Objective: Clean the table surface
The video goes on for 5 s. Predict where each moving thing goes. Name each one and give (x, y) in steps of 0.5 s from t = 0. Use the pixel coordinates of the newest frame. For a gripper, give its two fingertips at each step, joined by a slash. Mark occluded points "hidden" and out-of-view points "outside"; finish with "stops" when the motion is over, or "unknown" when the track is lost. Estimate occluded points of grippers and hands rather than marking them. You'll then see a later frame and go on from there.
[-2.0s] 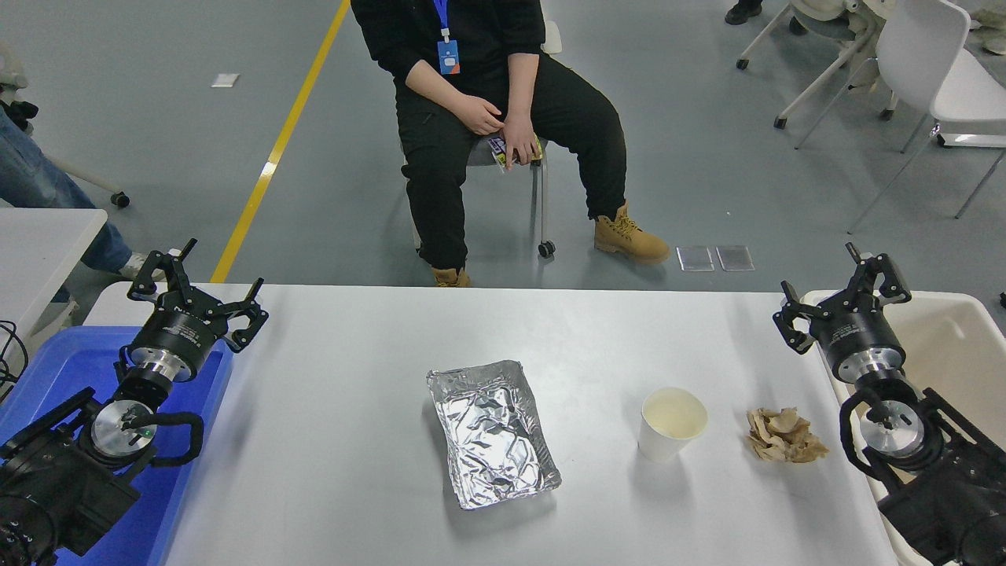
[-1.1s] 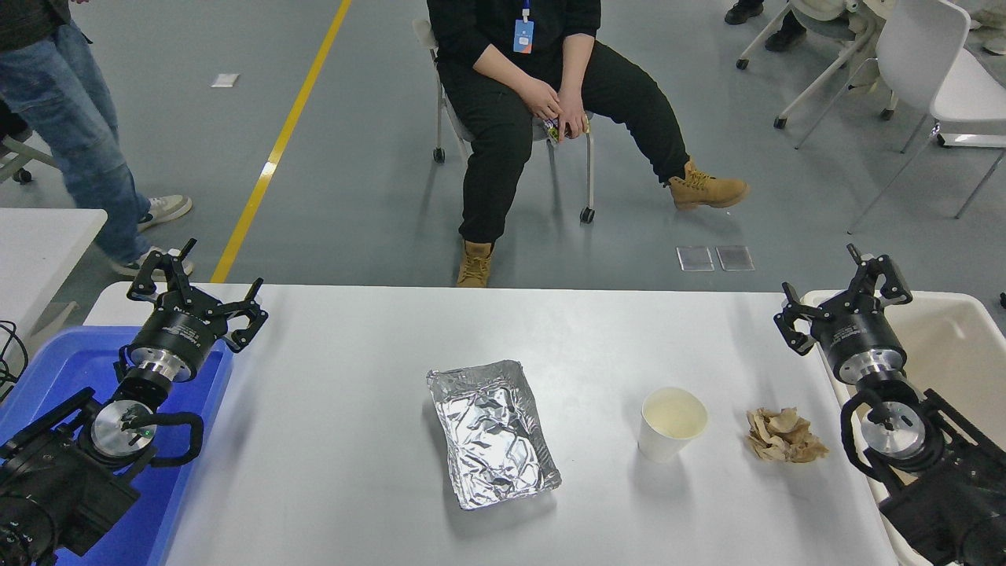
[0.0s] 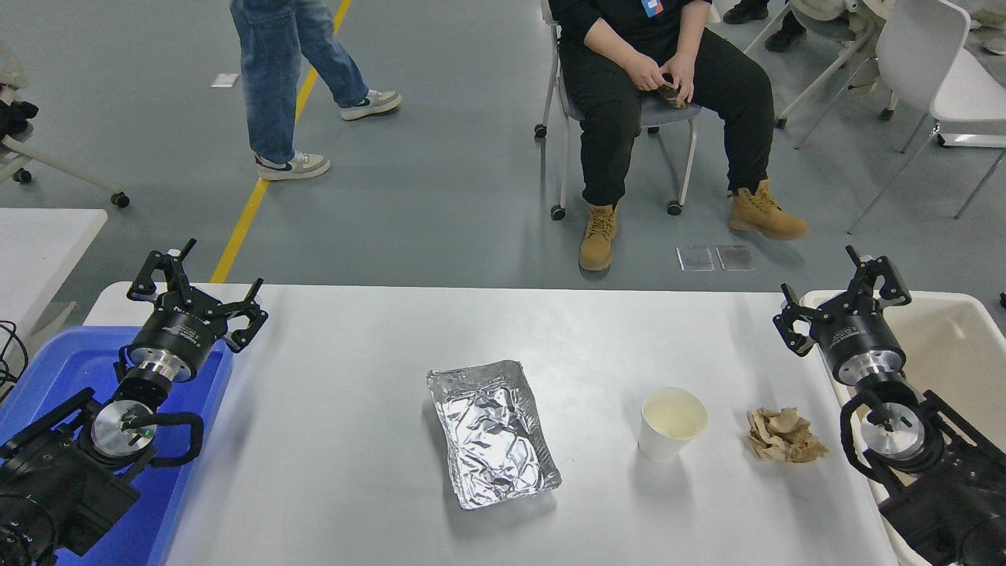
robot's right gripper: (855, 244)/(794, 278) (869, 223)/(814, 266) (804, 218)/(801, 274) (785, 221)/(821, 257) (731, 282)/(780, 284) (670, 352)/(713, 330) (671, 402)/(705, 370) (684, 429)/(711, 401) (693, 419)/(713, 399) (701, 414)/(701, 414) (699, 423)/(699, 423)

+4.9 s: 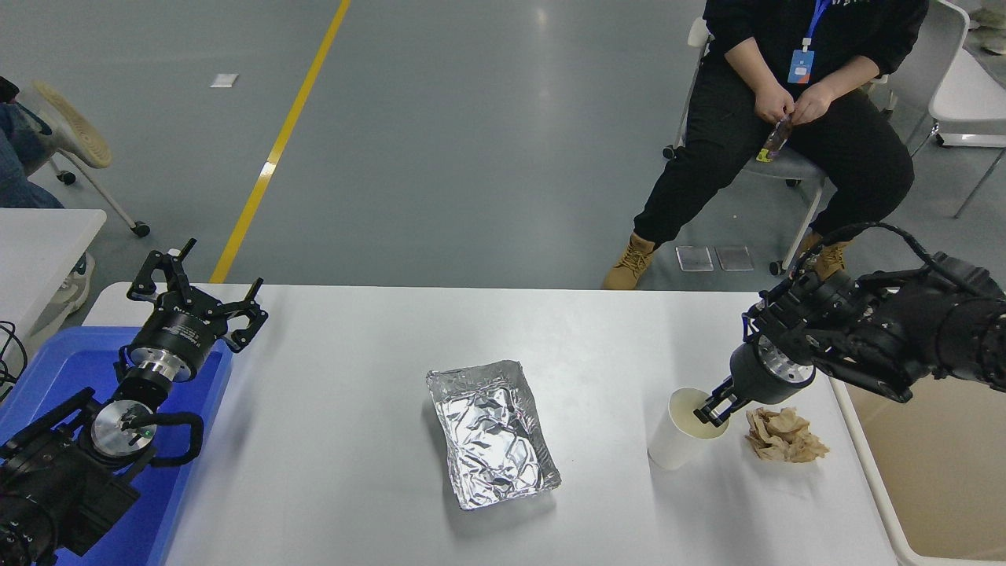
white paper cup: (687, 428) (678, 412) (653, 357) (620, 266) (640, 178) (733, 162) (845, 194) (933, 248) (990, 311) (987, 383) (943, 417)
robot's right gripper: (700, 422)/(700, 422) (689, 411)/(689, 411) (667, 358)/(667, 358) (639, 293)/(639, 293) (649, 195)/(649, 195) (746, 174)/(746, 174) (852, 205)/(852, 205) (949, 261)/(949, 261) outside outside (966, 432)/(966, 432)

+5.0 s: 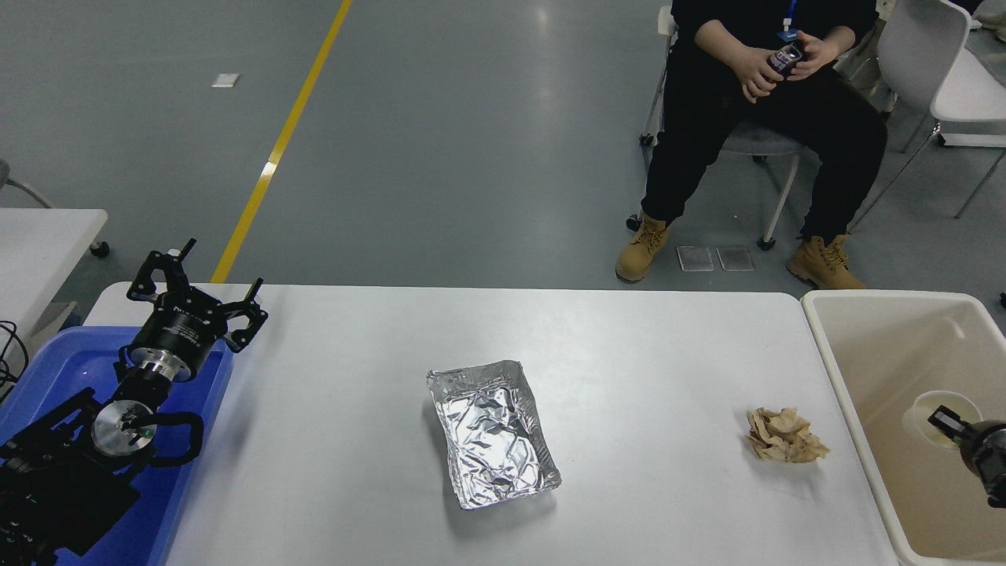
white paper cup: (942, 418) (934, 425) (902, 445) hidden hidden hidden hidden hidden hidden hidden hidden
robot's right gripper: (965, 432)/(965, 432) (953, 438)/(953, 438) (937, 408)/(987, 442) (932, 379)/(981, 429) (921, 270)/(930, 327) (891, 168)/(865, 228) (904, 67)/(848, 130) (889, 92)/(821, 142) (870, 150)/(805, 192) (858, 153)/(796, 197) (793, 135)/(760, 194)

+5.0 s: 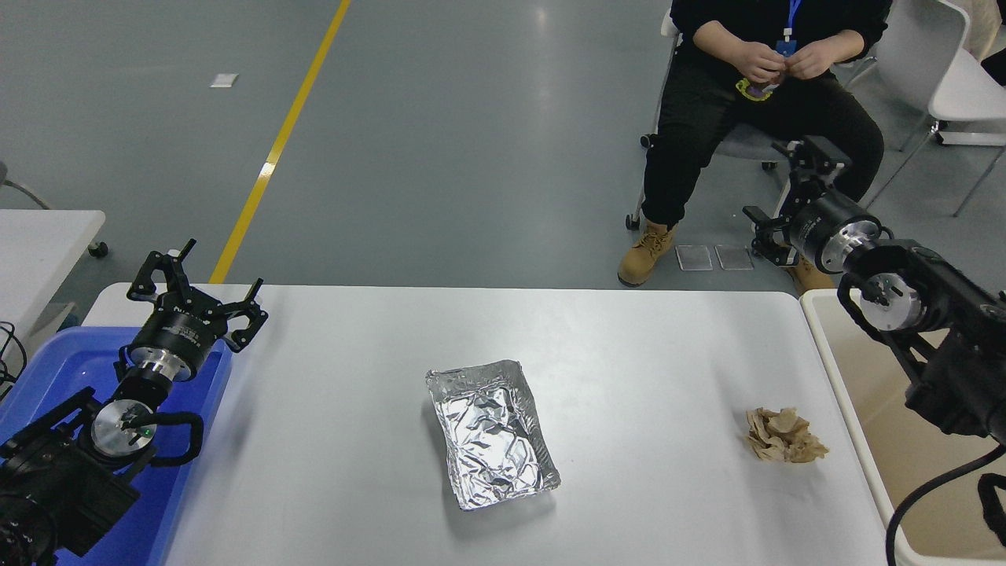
robot's right gripper: (795, 135)/(762, 194) (691, 134)/(699, 192) (616, 174)/(652, 217) (554, 267)/(607, 282) (544, 353)/(598, 341) (543, 391)/(594, 377) (518, 408)/(570, 405) (500, 407)/(549, 416) (520, 419)/(566, 430) (521, 424)/(565, 434) (509, 429)/(549, 437)

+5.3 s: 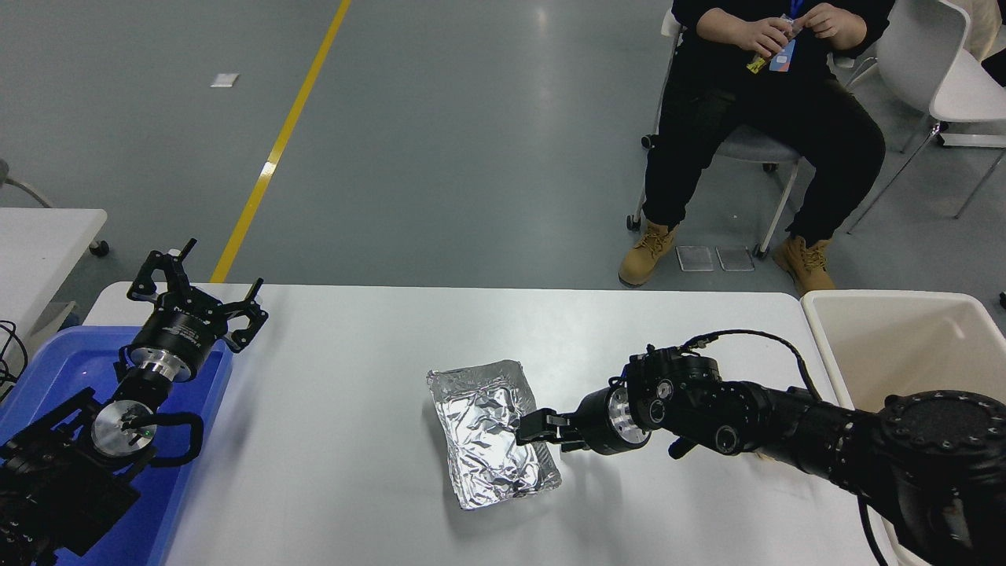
aluminum foil tray: (492, 434) (492, 434) (496, 426) (489, 401) (459, 353) (463, 279) (552, 218) (700, 185) (878, 201) (964, 259) (989, 323)
robot's right gripper: (510, 439)/(551, 445) (518, 451)/(540, 452) (532, 459)/(532, 459) (527, 451)/(527, 451) (495, 397)/(495, 397) (484, 339)/(484, 339) (538, 275)/(538, 275) (721, 222)/(721, 222) (877, 247)/(877, 247) (987, 307)/(987, 307) outside

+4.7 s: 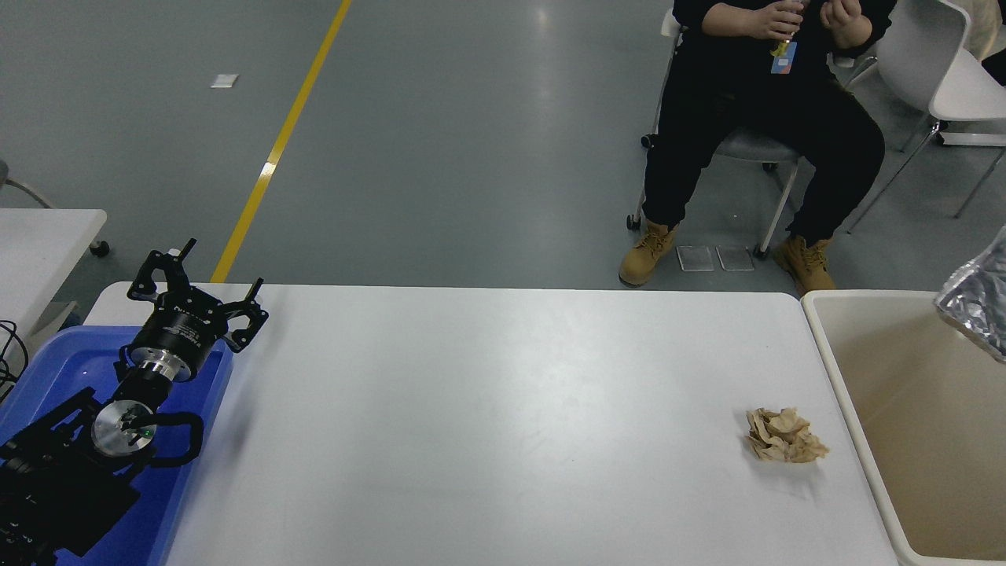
aluminum foil tray: (993, 299) (986, 342) (966, 404) (951, 421) (931, 438) hidden hidden hidden hidden hidden hidden
robot's right gripper: outside outside (1001, 449)/(1001, 449) (977, 474)/(977, 474) (959, 461)/(988, 482) (955, 412)/outside (972, 317)/(996, 373) (996, 206)/(968, 267) (970, 118)/(903, 171) (894, 145)/(826, 185) (866, 205)/(806, 244)

